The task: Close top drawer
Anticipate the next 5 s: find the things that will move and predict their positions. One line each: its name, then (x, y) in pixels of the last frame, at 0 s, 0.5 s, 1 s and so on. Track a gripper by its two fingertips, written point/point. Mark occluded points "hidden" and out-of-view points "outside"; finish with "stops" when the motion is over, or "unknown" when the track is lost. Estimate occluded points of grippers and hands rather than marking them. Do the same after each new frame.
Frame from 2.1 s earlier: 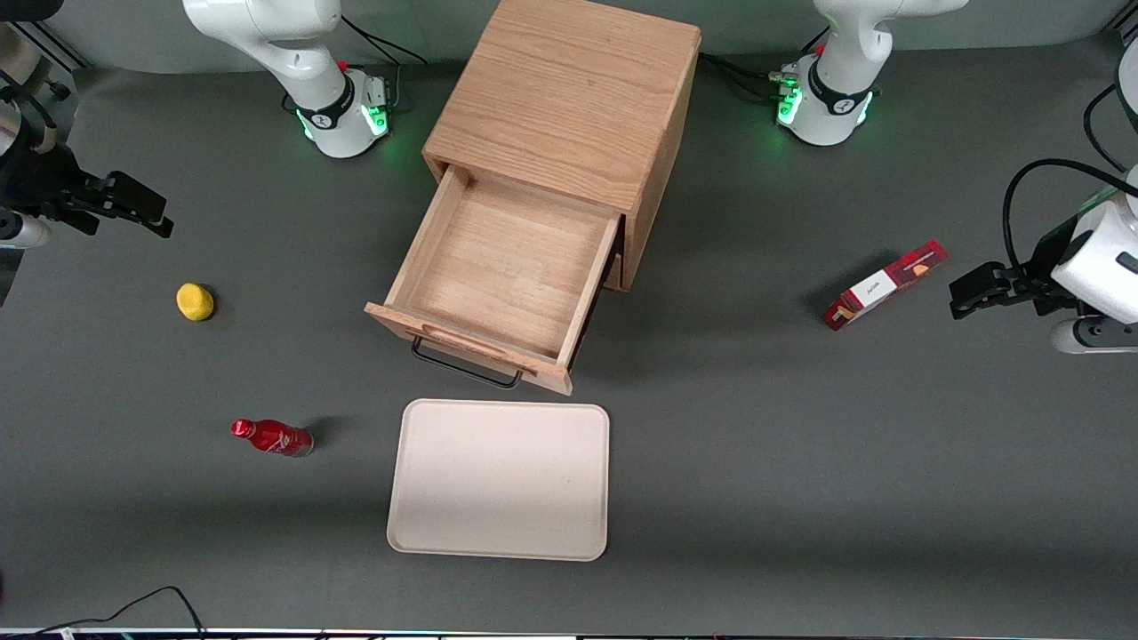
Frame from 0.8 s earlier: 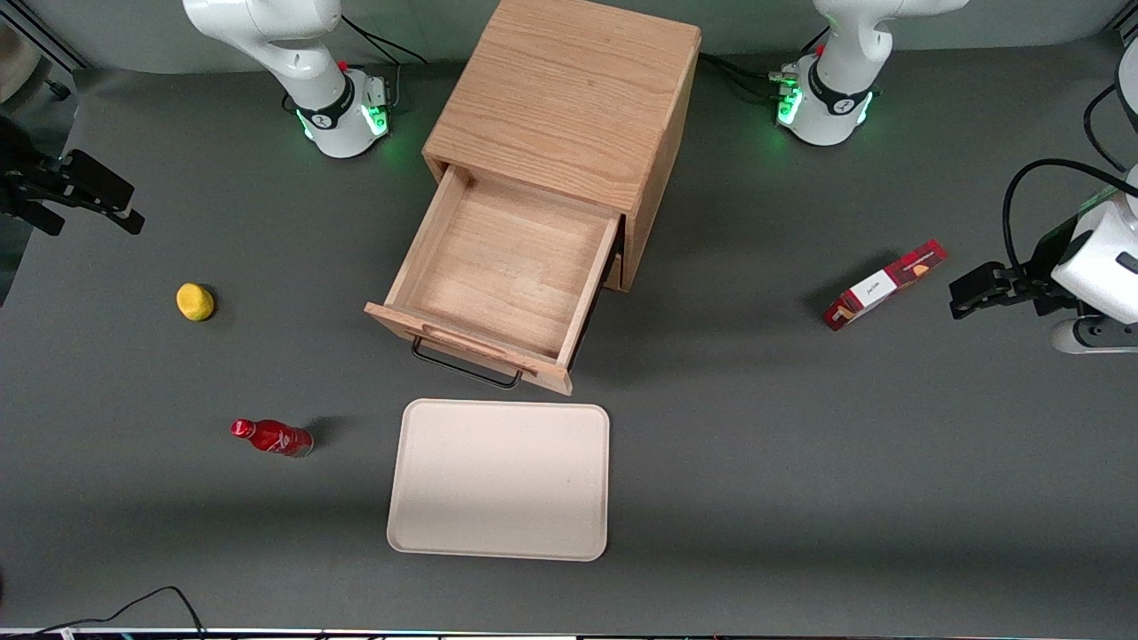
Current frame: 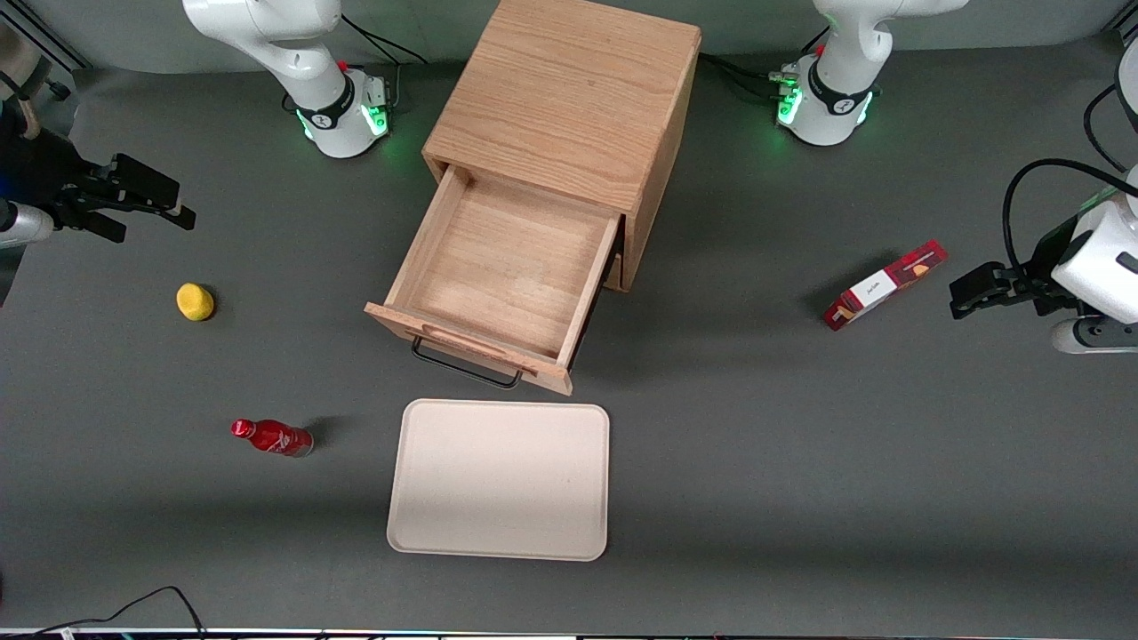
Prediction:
gripper: (129, 237)/(193, 224) (154, 285)/(219, 245) (245, 401)/(302, 351) (311, 424)/(352, 365) (354, 432)/(387, 370) (378, 430)/(404, 372) (405, 418)/(427, 363) (415, 413)/(437, 359) (426, 406)/(449, 354) (431, 403)/(453, 352) (438, 400)/(459, 350)

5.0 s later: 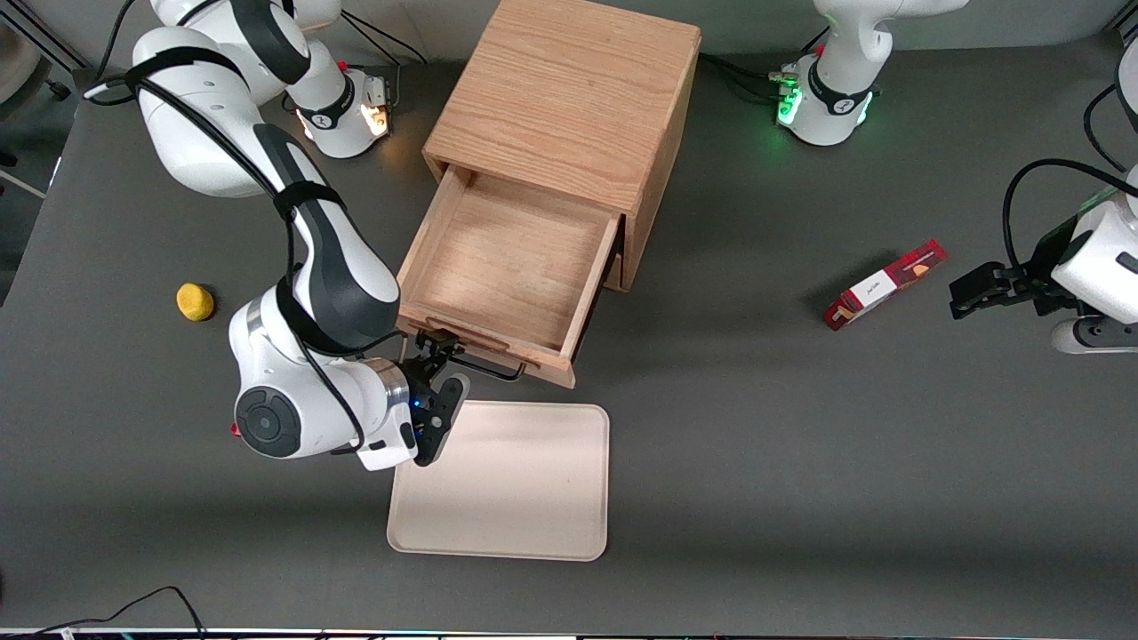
wooden top drawer: (505, 270) (510, 257) (516, 241) (525, 220) (533, 197) (543, 173) (550, 152) stops
gripper: (437, 400)/(459, 350) (454, 388)/(475, 338) (466, 372)/(486, 322) (475, 345)/(494, 294) (486, 323)/(505, 273) (508, 298)/(528, 248) (513, 274)/(531, 224) (516, 265)/(534, 215) (514, 260)/(533, 209) (504, 229)/(529, 171) (300, 203)/(369, 164)

